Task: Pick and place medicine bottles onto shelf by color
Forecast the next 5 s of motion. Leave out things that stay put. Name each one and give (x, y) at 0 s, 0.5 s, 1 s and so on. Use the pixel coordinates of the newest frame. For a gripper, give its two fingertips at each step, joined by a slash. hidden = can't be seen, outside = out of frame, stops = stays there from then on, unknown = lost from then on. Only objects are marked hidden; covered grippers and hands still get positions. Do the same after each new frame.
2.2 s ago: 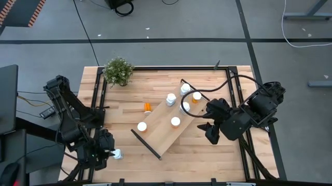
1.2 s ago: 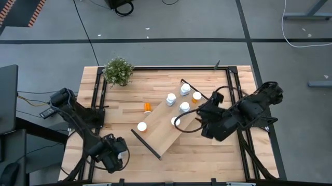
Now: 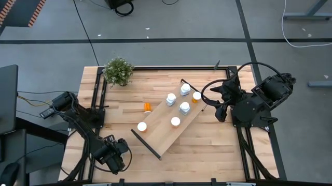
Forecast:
white medicine bottle: hidden hidden (120, 146) (142, 126) (161, 120) (164, 126) (163, 131) hidden hidden hidden hidden
robot's left gripper: (116, 150)/(119, 158) (115, 153)/(118, 160) (116, 146)/(118, 153) (138, 115)/(140, 122) (161, 115)/(163, 123) (161, 120)/(162, 128) (162, 126)/(163, 134) (161, 124)/(162, 133) (161, 131)/(162, 140) stops
robot's right gripper: (206, 100)/(210, 90) (206, 100)/(211, 90) (205, 94)/(211, 86) (219, 73)/(225, 65) (232, 64)/(238, 55) (231, 68)/(236, 59) (229, 71)/(233, 63) (228, 73)/(232, 64) stops

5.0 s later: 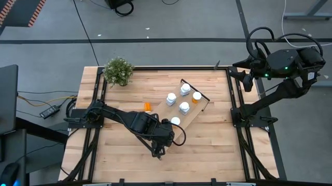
robot's left gripper: (160, 133)/(162, 142) (160, 132)/(162, 141) (160, 131)/(162, 142) (162, 130)/(164, 142) (156, 110)/(159, 121) (151, 79)/(151, 88) (138, 76)/(138, 82) (136, 90)/(137, 97) (141, 97)/(141, 106) (144, 98)/(139, 109) (146, 105)/(139, 112)
robot's right gripper: (228, 74)/(232, 66) (227, 74)/(231, 66) (227, 75)/(231, 66) (227, 76)/(231, 68) (227, 77)/(230, 68) (220, 80)/(224, 71) (215, 78)/(219, 68) (212, 79)/(217, 70) (208, 80)/(214, 72) (204, 84)/(210, 77) (204, 84)/(210, 77)

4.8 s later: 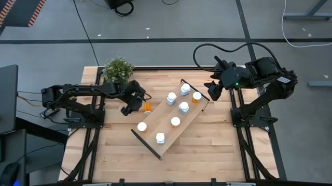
orange pill bottle with white cap: (147, 108) (147, 108) (147, 108) (147, 108) hidden hidden hidden hidden hidden (160, 77) (162, 71)
robot's left gripper: (146, 101)/(138, 110) (150, 104)/(143, 111) (149, 107)/(142, 113) (149, 107)/(142, 113) (149, 107)/(143, 113) (148, 107)/(144, 112) (151, 102)/(147, 108) (152, 98)/(149, 104) (154, 89)/(151, 96) (161, 75)/(160, 83) (164, 64)/(164, 73)
robot's right gripper: (204, 84)/(210, 77) (204, 85)/(210, 77) (204, 90)/(209, 82) (205, 92)/(209, 84) (205, 93)/(209, 85) (205, 93)/(209, 85) (205, 93)/(209, 86) (205, 93)/(209, 86) (204, 92)/(210, 86) (200, 83)/(207, 76) (179, 78)/(184, 70)

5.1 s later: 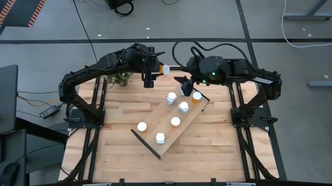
orange pill bottle with white cap: (162, 69) (162, 69) (163, 68) (164, 67) (164, 65) (165, 64) (167, 65) stops
robot's left gripper: (163, 65)/(163, 74) (164, 65)/(164, 73) (164, 64)/(165, 73) (165, 63)/(166, 71) (166, 61)/(167, 70) (168, 60)/(169, 68) (169, 62)/(171, 71) stops
robot's right gripper: (175, 77)/(181, 69) (168, 70)/(178, 61) (165, 69)/(174, 61) stops

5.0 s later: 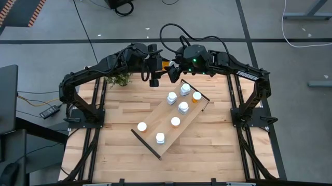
orange pill bottle with white cap: (168, 65) (168, 65) (169, 65) (173, 61) (176, 65) (174, 69) (170, 71) (168, 68) (167, 69) (167, 68) (170, 65)
robot's left gripper: (170, 62)/(170, 71) (169, 61)/(170, 71) (169, 60)/(169, 70) (166, 55)/(168, 65) (162, 51)/(164, 61) (156, 42)/(160, 51) (164, 46)/(168, 55) (165, 50)/(168, 58) (164, 54)/(167, 62) stops
robot's right gripper: (165, 67)/(172, 61) (166, 66)/(171, 62) (166, 66)/(171, 61) (170, 63)/(176, 58) (174, 69)/(179, 64) (173, 72)/(178, 67) (169, 74)/(173, 68) (166, 72)/(170, 66) (166, 71)/(169, 65) (165, 70)/(169, 64) (168, 64)/(172, 57)

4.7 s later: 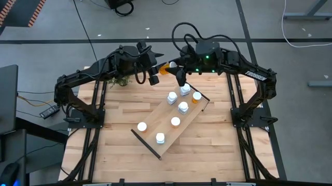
orange pill bottle with white cap: (168, 68) (171, 64) (172, 63) (170, 68) (163, 83) (156, 99) (153, 108) (153, 112) stops
robot's left gripper: (164, 55)/(166, 63) (164, 55)/(167, 63) (164, 55)/(167, 63) (151, 44)/(155, 52) (138, 41)/(143, 48) (133, 45)/(138, 51) (132, 49)/(138, 55) (131, 50)/(136, 56) (131, 53)/(136, 57) stops
robot's right gripper: (166, 69)/(169, 62) (167, 62)/(171, 55) (167, 60)/(171, 54) (168, 59)/(171, 52) (157, 84)/(160, 76) (151, 102)/(151, 93) (148, 112)/(148, 104) (148, 116)/(149, 108) (147, 115)/(148, 107) (147, 116)/(148, 108) (150, 114)/(151, 107)

